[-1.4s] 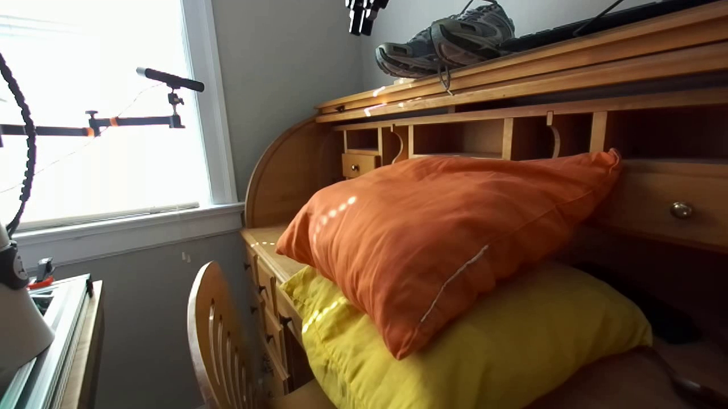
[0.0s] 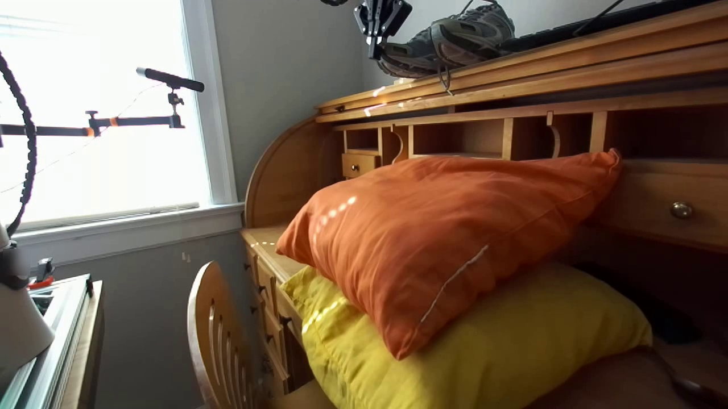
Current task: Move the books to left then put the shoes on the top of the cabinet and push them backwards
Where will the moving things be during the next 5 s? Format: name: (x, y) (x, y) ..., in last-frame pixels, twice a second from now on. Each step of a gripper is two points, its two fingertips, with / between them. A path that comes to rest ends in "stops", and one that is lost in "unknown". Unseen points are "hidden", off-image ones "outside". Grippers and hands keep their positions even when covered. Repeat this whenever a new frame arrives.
gray sneaker: (417, 55) (420, 55) (431, 54) (440, 53) stops
gripper: (374, 60)/(374, 60) (377, 61)/(376, 61) (404, 57)/(404, 57) (412, 58)/(412, 58) (406, 40)/(406, 40) (412, 27)/(412, 27) (416, 16)/(415, 16) (426, 15)/(425, 15) (442, 32)/(442, 33) (457, 37)/(457, 37) (460, 44)/(459, 44)

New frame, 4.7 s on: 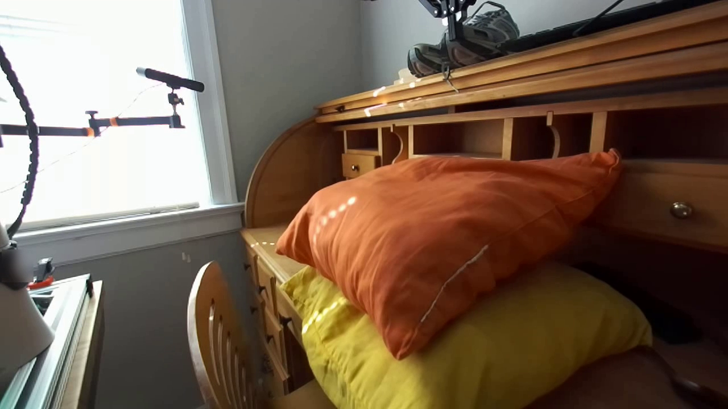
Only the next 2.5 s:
gripper: (458, 41)/(458, 41) (463, 44)/(462, 45) (458, 34)/(457, 34) (442, 14)/(442, 14) (406, 16)/(406, 16) (409, 11)/(398, 15)

